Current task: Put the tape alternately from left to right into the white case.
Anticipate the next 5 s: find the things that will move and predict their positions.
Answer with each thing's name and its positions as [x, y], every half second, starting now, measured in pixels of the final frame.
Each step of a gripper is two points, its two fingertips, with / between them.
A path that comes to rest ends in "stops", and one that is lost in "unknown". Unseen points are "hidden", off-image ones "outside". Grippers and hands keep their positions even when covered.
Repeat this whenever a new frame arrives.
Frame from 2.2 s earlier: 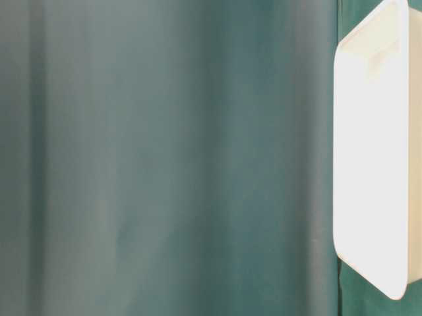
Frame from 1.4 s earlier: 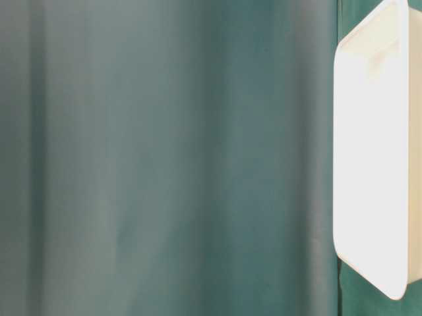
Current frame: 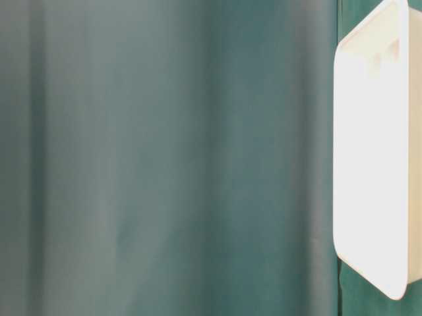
robot's left gripper: outside [279, 298]/outside [314, 275]/[335, 302] [318, 274]/[340, 302] stops
robot's right gripper: outside [265, 3]/[261, 29] [327, 52]/[310, 70] [337, 55]/[318, 73] [370, 29]/[344, 62] outside/[386, 74] outside outside outside outside outside

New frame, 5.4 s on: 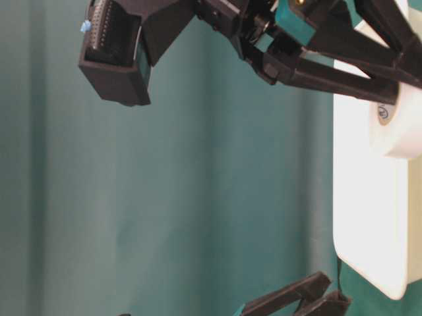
white tape roll: [400, 115] [359, 122] [361, 132] [367, 145] [367, 145] [394, 147] stops
robot's left gripper: [319, 275]/[341, 303] [321, 276]/[343, 305] [321, 276]/[344, 306] [321, 276]/[344, 306] [322, 277]/[345, 307] [322, 277]/[345, 306] [323, 278]/[346, 307] [323, 278]/[346, 308] [323, 278]/[346, 307] [328, 282]/[349, 311] outside
robot's right gripper: [416, 93]/[399, 103] [364, 124]/[353, 126] [363, 146]/[354, 142] [372, 162]/[362, 157] [370, 162]/[361, 157] [376, 164]/[355, 154] [377, 164]/[355, 154] [374, 156]/[351, 150] [412, 130]/[379, 136] [421, 123]/[386, 132] [421, 123]/[385, 132]

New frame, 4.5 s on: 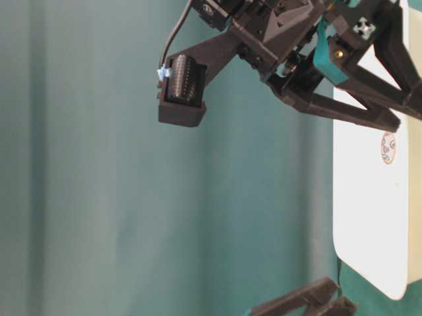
teal tape roll: hidden hidden hidden hidden hidden hidden hidden [401, 315] [381, 294] [351, 254] [347, 223]
robot's left gripper: [328, 281]/[349, 310] outside outside outside outside outside outside outside [362, 303]/[364, 304] [335, 246]/[337, 246] [330, 218]/[332, 217]
robot's right gripper: [421, 124]/[386, 132] [421, 123]/[385, 132] [420, 124]/[385, 132] outside/[390, 127] outside/[389, 128] outside/[390, 127] outside/[391, 126] outside/[391, 126] outside/[392, 126] outside/[391, 126] outside/[388, 130]

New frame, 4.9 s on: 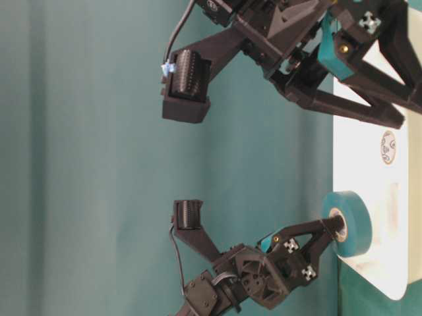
teal tape roll: [347, 224] [345, 218] [354, 217] [372, 214] stops
robot's left gripper: [331, 220]/[333, 220] [328, 217]/[330, 216] [329, 217]/[331, 216] [315, 223]/[339, 210] [316, 225]/[342, 214] [327, 223]/[361, 226] [347, 231]/[391, 251] [370, 247]/[420, 276] [371, 247]/[421, 276] [371, 247]/[421, 276] [369, 245]/[419, 272]
robot's right gripper: outside/[389, 129] outside/[387, 131] outside/[389, 129] outside/[390, 128] outside/[393, 125] outside/[394, 124] outside/[393, 125] outside/[393, 125] outside/[393, 125] outside/[404, 87] outside

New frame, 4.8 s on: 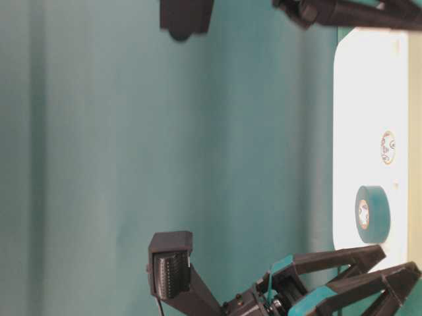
black tape roll: hidden hidden hidden hidden hidden hidden hidden [398, 25] [366, 50] [363, 72] [373, 74]
robot's right gripper: outside outside outside outside outside outside outside/[410, 9] [376, 40]/[365, 46] [340, 64]/[331, 65] [345, 81]/[337, 80] [355, 85]/[346, 83]

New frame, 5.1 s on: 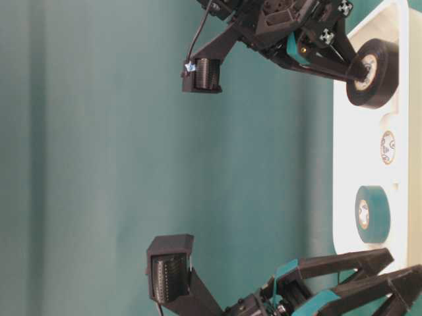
black tape roll: [374, 74] [399, 73] stops
robot's left gripper: [378, 249]/outside [377, 249]/outside [377, 249]/outside [377, 249]/outside [378, 249]/outside [379, 250]/outside [379, 250]/outside [392, 250]/outside [421, 233]/outside outside outside
robot's right gripper: [355, 83]/[347, 82] [365, 83]/[341, 80] [366, 82]/[342, 79] [352, 75]/[328, 74] [358, 46]/[331, 55] [385, 27]/[352, 46] [404, 10]/[368, 40] [405, 9]/[370, 38] stops

